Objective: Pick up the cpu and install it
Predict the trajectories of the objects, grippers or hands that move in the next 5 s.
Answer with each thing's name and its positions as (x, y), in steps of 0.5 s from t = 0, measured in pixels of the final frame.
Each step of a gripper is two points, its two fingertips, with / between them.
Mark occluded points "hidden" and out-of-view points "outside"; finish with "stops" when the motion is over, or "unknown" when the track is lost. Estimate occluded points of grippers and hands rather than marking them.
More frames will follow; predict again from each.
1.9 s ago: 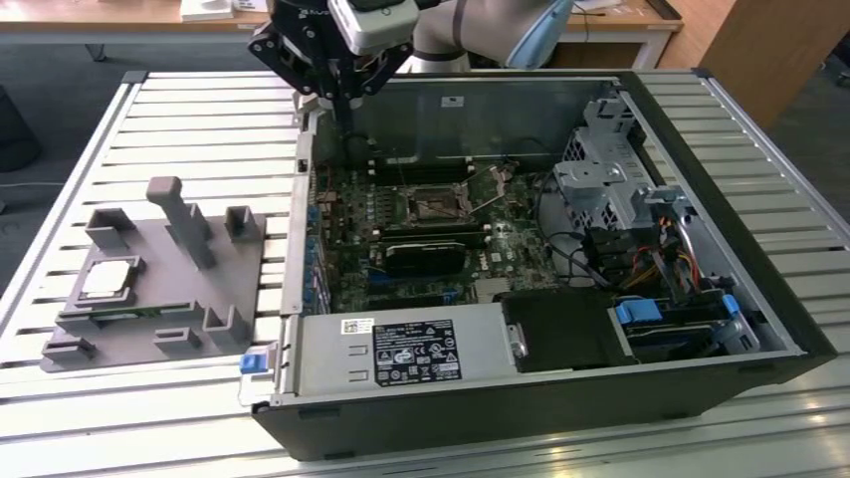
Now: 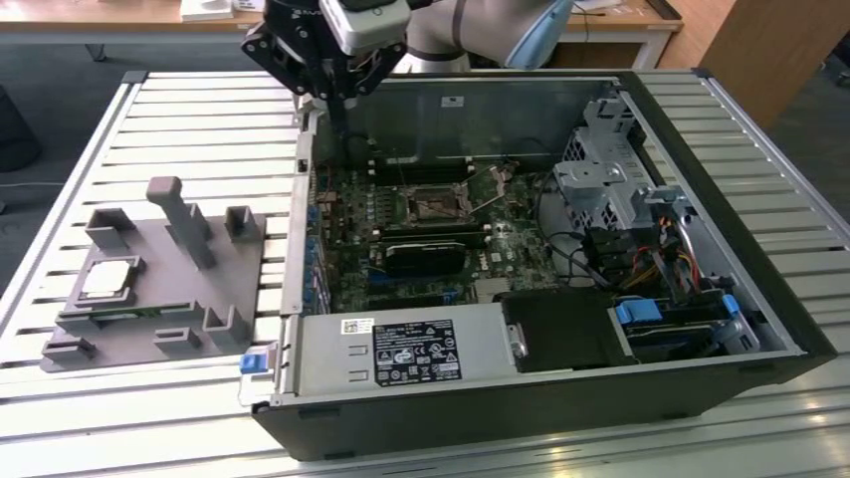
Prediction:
gripper: (341, 158)/(341, 158) (340, 158)/(340, 158) (339, 158)/(338, 158) (337, 158)/(337, 158) (336, 158)/(335, 158) (334, 158)/(333, 158) (331, 159)/(331, 159) (329, 159)/(329, 159) stops

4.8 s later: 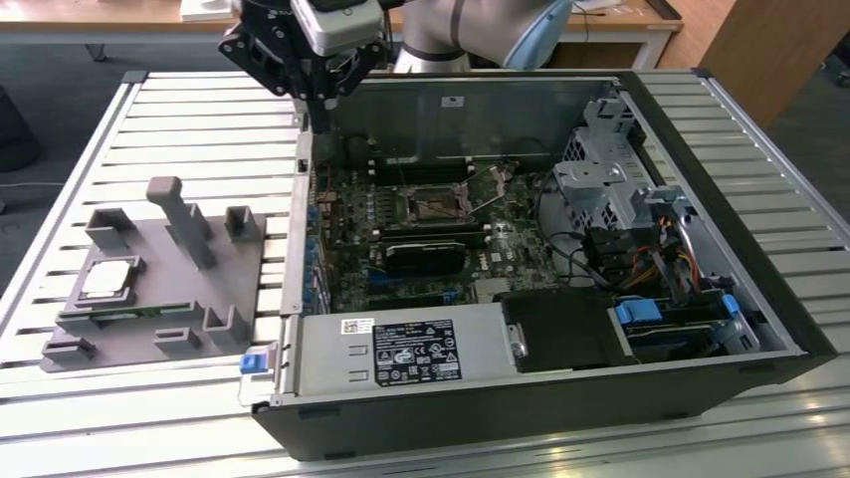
gripper: (324, 159)/(323, 159) (322, 159)/(321, 159) (320, 160)/(319, 160) (318, 160)/(317, 160) (316, 160)/(315, 160) (314, 160)/(314, 160) (313, 160)/(312, 160) (309, 160)/(308, 160) (300, 161)/(300, 161) (288, 162)/(287, 162) (276, 163)/(275, 163)

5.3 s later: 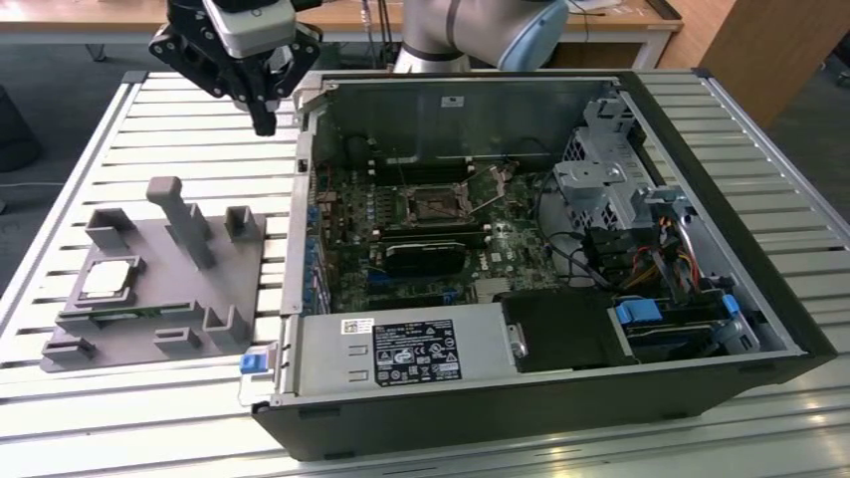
gripper: (270, 163)/(269, 163) (261, 164)/(260, 164) (252, 165)/(251, 165) (243, 166)/(243, 166) (235, 166)/(235, 166) (227, 167)/(226, 167) (217, 168)/(217, 168) (209, 169)/(209, 169) (202, 170)/(201, 170) (194, 170)/(194, 170) (187, 171)/(186, 171)

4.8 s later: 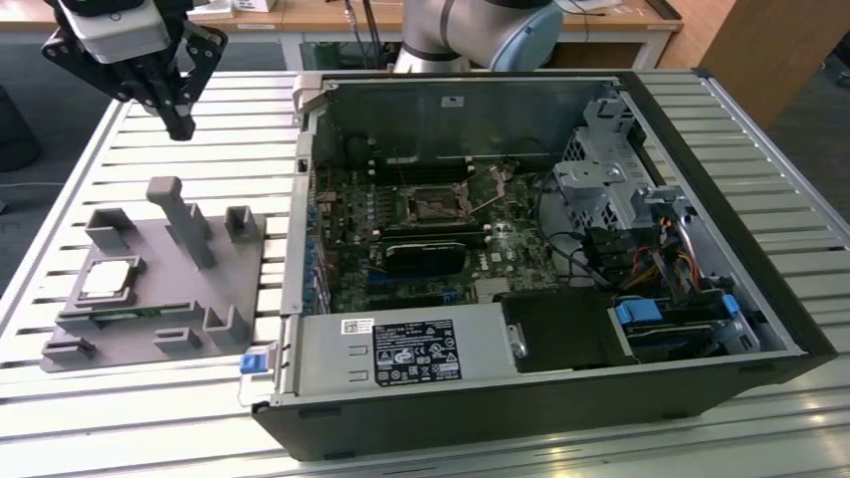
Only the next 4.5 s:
gripper: (190, 171)/(189, 171) (183, 171)/(182, 171) (176, 172)/(176, 172) (170, 173)/(169, 173) (164, 173)/(163, 173) (158, 174)/(157, 174) (153, 174)/(152, 174) (147, 175)/(147, 175) (143, 175)/(142, 175) (137, 176)/(137, 176)

